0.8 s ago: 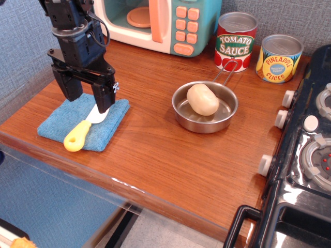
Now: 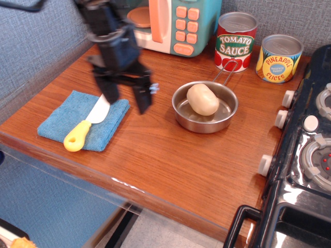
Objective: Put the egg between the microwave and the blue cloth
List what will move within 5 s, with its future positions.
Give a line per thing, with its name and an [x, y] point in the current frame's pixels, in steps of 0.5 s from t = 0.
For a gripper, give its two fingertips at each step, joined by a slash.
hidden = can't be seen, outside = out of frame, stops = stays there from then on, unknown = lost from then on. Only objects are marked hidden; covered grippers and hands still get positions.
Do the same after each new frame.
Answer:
beige egg: [203, 99] [206, 101] [209, 103] [210, 105] [207, 105] [208, 68] [149, 52] [90, 56] [85, 65] [92, 69] [97, 70]
black robot gripper: [112, 102]/[144, 112] [141, 103]/[174, 113] [170, 103]/[205, 113] [191, 108]/[227, 117] [189, 111]/[223, 121] [192, 74]/[226, 82] [134, 56]/[166, 66] [78, 60]/[105, 70] [73, 70]/[100, 78] [76, 59]/[103, 68] [77, 45]/[104, 55]

